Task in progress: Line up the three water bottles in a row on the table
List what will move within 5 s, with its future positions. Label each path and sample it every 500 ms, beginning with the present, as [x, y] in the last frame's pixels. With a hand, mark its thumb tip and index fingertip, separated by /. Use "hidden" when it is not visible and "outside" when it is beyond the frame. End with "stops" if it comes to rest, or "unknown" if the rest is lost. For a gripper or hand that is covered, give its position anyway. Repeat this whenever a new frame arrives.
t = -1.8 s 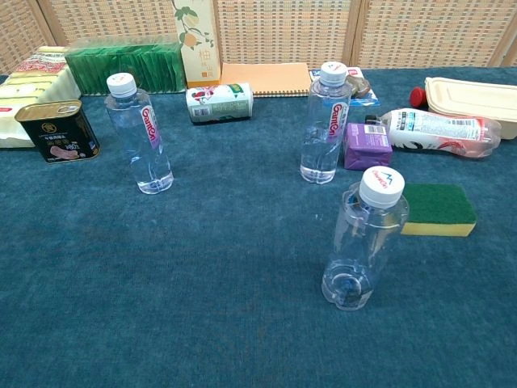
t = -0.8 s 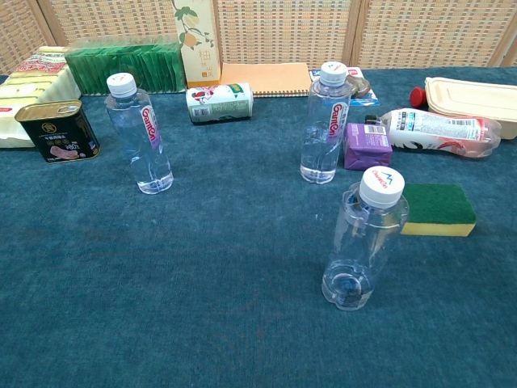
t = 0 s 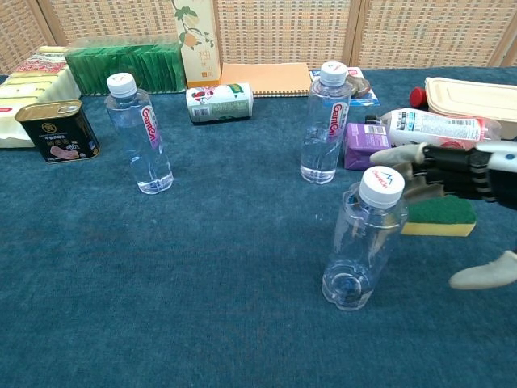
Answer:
clear empty bottle with white cap: [364, 242] [367, 249] [326, 242] [235, 200] [193, 172] [209, 169] [216, 167] stops
right robot hand: [452, 282]/[372, 158] [395, 271]/[346, 197] [341, 254]/[323, 185] [241, 209]/[240, 154] [191, 174]/[200, 136] [208, 169]/[213, 127] [225, 162]/[212, 92] [303, 80]/[290, 26] [373, 60]/[361, 17] [359, 105]/[350, 54] [320, 128]/[314, 89]

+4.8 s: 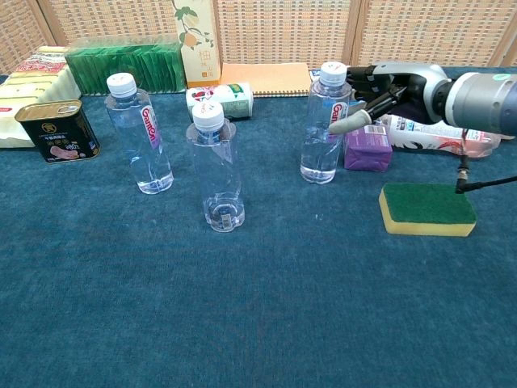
clear Ganten water bottle: [326, 124] [325, 125] [338, 113] [360, 136] [334, 155] [303, 161] [296, 163] [297, 168] [305, 168] stops
right robot hand: [330, 129]/[325, 79] [304, 127]/[298, 103] [309, 108]/[313, 87] [327, 145]/[329, 118] [300, 169]/[302, 136] [270, 174]/[273, 141] [263, 174]/[263, 142] [262, 174]/[253, 135] [290, 156]/[271, 84] [324, 140]/[300, 31] outside

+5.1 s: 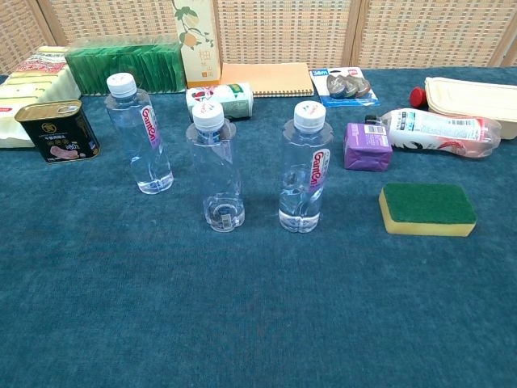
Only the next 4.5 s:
clear Ganten water bottle: [139, 135] [139, 135] [139, 135] [140, 134] [138, 135] [126, 152] [130, 162] [145, 166] stops
left robot hand: outside [0, 150]/[10, 55] [83, 156]/[84, 71] [137, 158]/[127, 98] [146, 149]/[140, 110] [133, 168]/[144, 133] [138, 180]/[151, 143] [152, 187]/[169, 146] [144, 195]/[163, 132] [130, 197]/[144, 111]

